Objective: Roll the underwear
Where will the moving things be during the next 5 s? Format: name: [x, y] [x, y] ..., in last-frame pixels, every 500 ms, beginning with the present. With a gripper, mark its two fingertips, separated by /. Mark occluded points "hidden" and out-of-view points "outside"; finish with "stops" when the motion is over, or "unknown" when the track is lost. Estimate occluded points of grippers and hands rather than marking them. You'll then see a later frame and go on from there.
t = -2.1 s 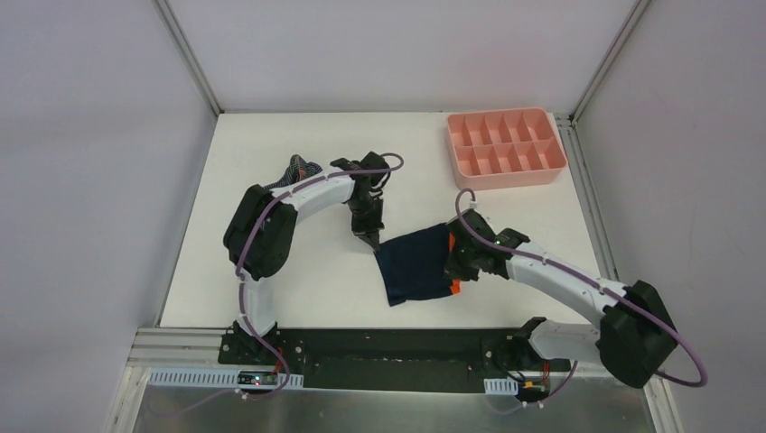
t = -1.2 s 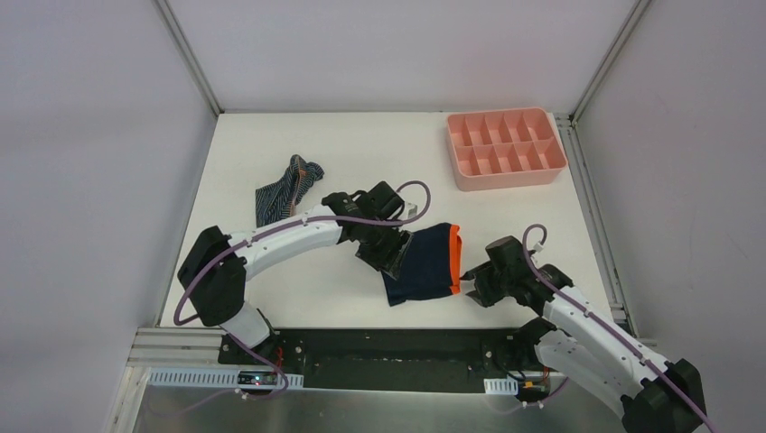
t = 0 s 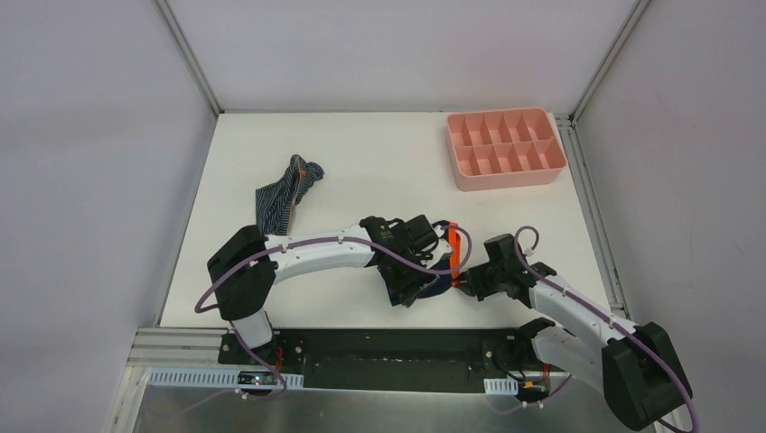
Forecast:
navy underwear with orange waistband: [420, 263] [420, 262] [420, 257] [419, 261] [418, 262] [418, 259] [415, 262] [414, 253] [413, 250] [416, 244] [421, 237]
robot's left gripper: [397, 285]/[409, 304] [397, 283]/[406, 303] [399, 286]/[401, 290] [402, 297]/[403, 299] [409, 287]/[410, 288] [410, 283]/[411, 284] [405, 289]/[406, 290] [398, 276]/[399, 276] [394, 274]/[395, 274] [399, 261]/[399, 261] [399, 253]/[400, 254]
robot's right gripper: [455, 281]/[456, 284] [455, 279]/[455, 281] [456, 277]/[456, 278] [462, 270]/[462, 270] [459, 247]/[459, 247] [447, 229]/[447, 229] [439, 229]/[439, 229] [435, 225]/[435, 225] [433, 224]/[433, 224] [439, 219]/[439, 219] [446, 216]/[446, 216]

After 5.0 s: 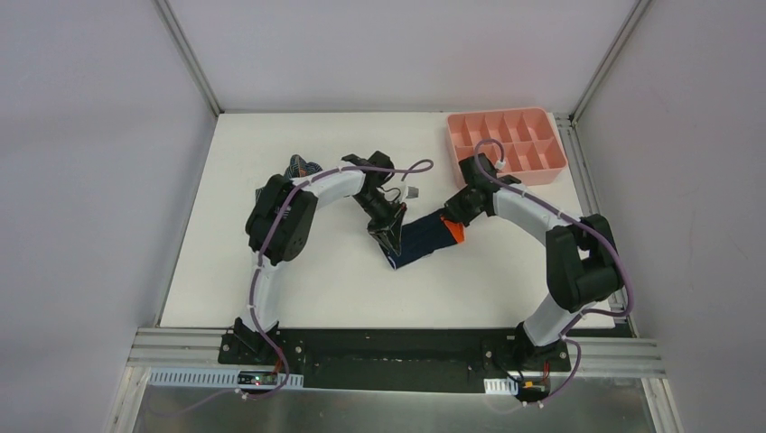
navy underwear with orange waistband: [421, 237] [427, 230] [430, 224] [434, 218] [437, 215] [440, 214] [440, 220] [436, 233] [435, 241] stops
robot's left gripper: [399, 253]/[400, 253] [396, 242]/[402, 241] [392, 227]/[398, 226] [392, 217]/[396, 215] [412, 221]/[415, 220] [414, 228]/[415, 227] [412, 226]/[413, 225] [399, 241]/[401, 241] [383, 254]/[386, 253] [401, 242]/[403, 242] [406, 241]/[408, 240]
robot's right gripper: [446, 216]/[446, 216] [448, 214]/[448, 214] [455, 203]/[455, 203] [457, 200]/[457, 200] [452, 185]/[461, 200] [457, 185]/[459, 188] [458, 203]/[458, 203] [451, 220]/[451, 220] [449, 246]/[452, 248] [450, 230]/[463, 231] [451, 241]/[466, 239]

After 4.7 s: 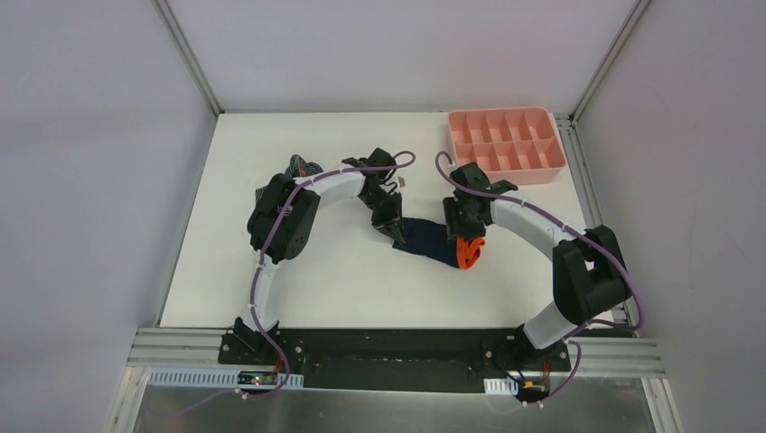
navy underwear with orange waistband: [438, 243] [440, 241] [444, 239] [448, 236] [450, 236] [449, 236] [443, 236] [421, 241] [409, 243] stops
robot's left gripper: [404, 241]/[406, 241] [407, 240]/[408, 239] [408, 240]/[409, 240] [408, 240]/[410, 239] [410, 236]/[412, 235] [424, 210]/[425, 210] [421, 215]/[422, 215] [382, 273]/[383, 273] [364, 248]/[365, 248] [364, 228]/[365, 228] [369, 251]/[370, 251]
robot's right gripper: [450, 239]/[464, 238] [450, 235]/[468, 232] [454, 230]/[471, 227] [469, 227]/[469, 227] [465, 222]/[484, 225] [478, 224]/[478, 224] [478, 231]/[478, 231] [449, 227]/[449, 227] [429, 195]/[439, 196] [442, 246]/[442, 246] [452, 253]/[452, 253]

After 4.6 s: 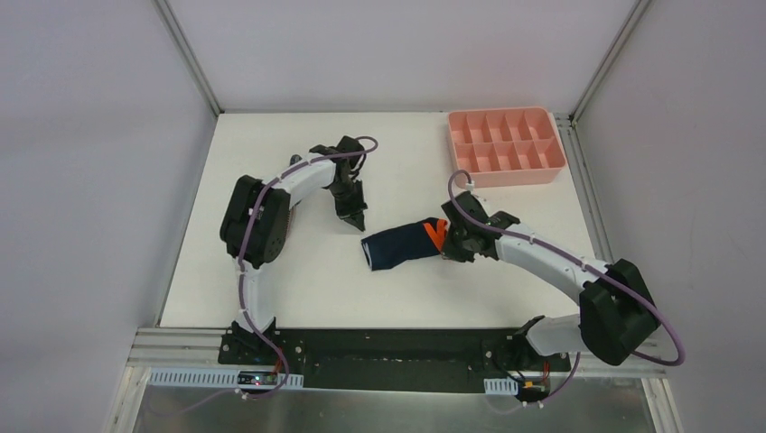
navy underwear with orange waistband: [406, 243] [409, 247] [411, 251] [413, 250] [414, 248] [413, 245] [412, 243] [411, 242] [411, 243] [404, 256] [403, 258]
robot's left gripper: [363, 229]/[364, 228] [374, 265]/[376, 265] [358, 254]/[359, 254] [344, 238]/[345, 238] [342, 242]/[344, 241] [340, 246]/[341, 245] [338, 245]/[339, 245] [338, 246]/[339, 245] [339, 255]/[342, 253] [350, 269]/[370, 252] [363, 280]/[381, 262]
robot's right gripper: [445, 255]/[445, 255] [451, 242]/[451, 242] [435, 250]/[450, 247] [402, 288]/[415, 275] [395, 289]/[405, 275] [389, 277]/[397, 267] [390, 273]/[401, 261] [386, 276]/[395, 265] [387, 268]/[387, 268] [383, 282]/[383, 282] [384, 284]/[384, 284]

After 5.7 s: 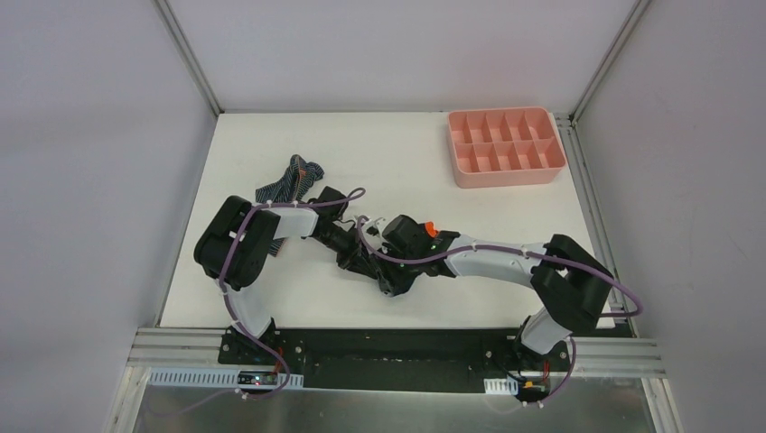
robot's left gripper: [378, 274]/[379, 273] [379, 272]/[380, 271] [379, 272]/[380, 271] [375, 267]/[384, 257] [367, 266]/[376, 255] [376, 272]/[377, 272] [383, 273]/[384, 272] [387, 268]/[388, 267] [389, 266]/[390, 265] stops
robot's right gripper: [382, 287]/[393, 279] [375, 285]/[391, 269] [380, 284]/[390, 273] [386, 267]/[386, 267] [385, 281]/[385, 281] [386, 285]/[386, 285] [386, 284]/[387, 284] [392, 270]/[404, 267] [388, 282]/[399, 274] [393, 287]/[404, 277] [399, 280]/[399, 279]

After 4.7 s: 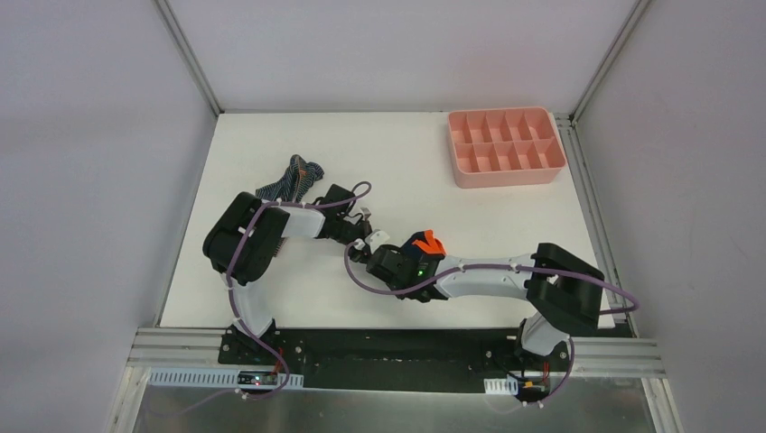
navy underwear with orange waistband: [413, 258] [411, 265] [409, 278] [411, 280] [411, 283] [410, 279] [409, 275] [409, 276] [404, 280] [406, 283] [411, 285]
robot's left gripper: [390, 264]/[390, 263] [377, 255]/[384, 244] [371, 275]/[385, 256] [387, 272]/[389, 270] [386, 277]/[387, 275] [387, 278]/[388, 277] [379, 274]/[392, 258] [358, 245]/[365, 231] [375, 265]/[381, 258] [383, 270]/[383, 269] [384, 272]/[385, 272]
robot's right gripper: [398, 281]/[400, 279] [398, 279]/[398, 279] [396, 287]/[396, 287] [395, 288]/[395, 288] [390, 287]/[404, 279] [388, 292]/[400, 282] [395, 281]/[396, 280] [394, 277]/[395, 276] [389, 279]/[390, 279] [387, 283]/[388, 284] [394, 273]/[408, 273]

